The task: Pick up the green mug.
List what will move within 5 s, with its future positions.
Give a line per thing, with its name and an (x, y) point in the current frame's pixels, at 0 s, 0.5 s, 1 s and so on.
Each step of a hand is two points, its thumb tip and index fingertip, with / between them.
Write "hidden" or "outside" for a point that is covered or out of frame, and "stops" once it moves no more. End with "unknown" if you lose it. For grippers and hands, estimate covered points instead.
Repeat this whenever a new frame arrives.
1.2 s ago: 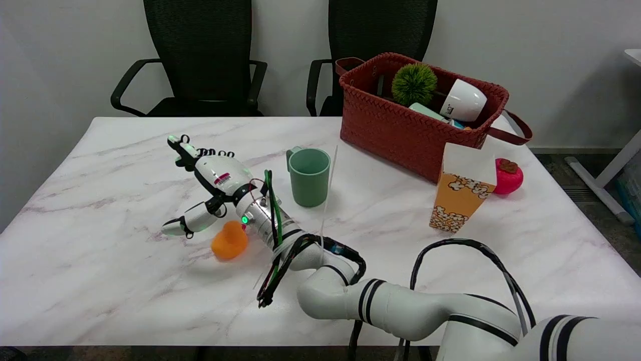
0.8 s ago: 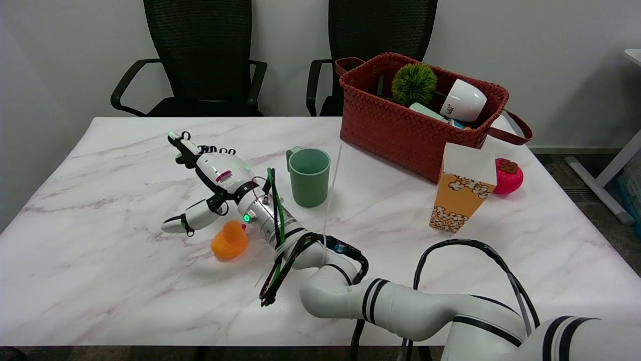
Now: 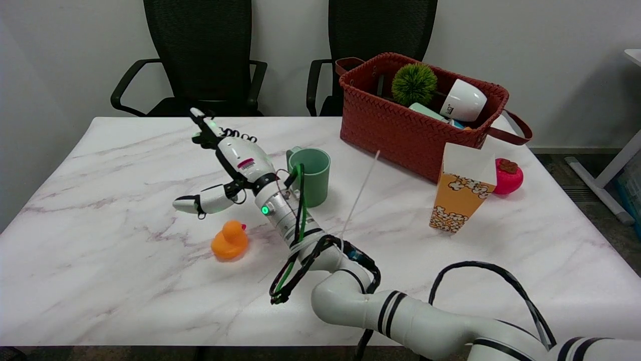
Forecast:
white five-fingered robot hand: (176, 204)/(193, 111) (204, 196)/(236, 98) (232, 189)/(279, 84) (258, 187)/(317, 78) (275, 183)/(335, 88) (289, 179)/(349, 98) (293, 178)/(352, 109) (294, 177)/(349, 120) (289, 178)/(340, 128) (283, 182)/(331, 134) (279, 182)/(326, 137)

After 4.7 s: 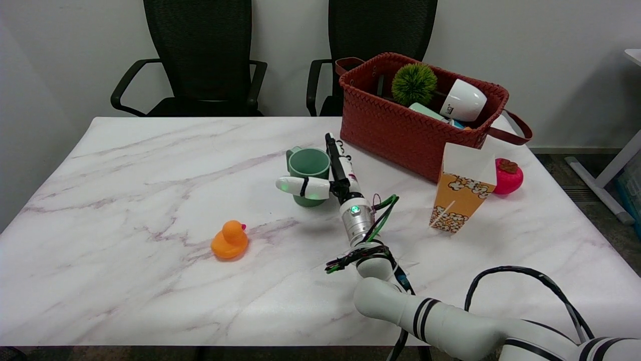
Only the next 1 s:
white five-fingered robot hand: (279, 183)/(327, 135) (279, 182)/(324, 138) (281, 176)/(310, 152)

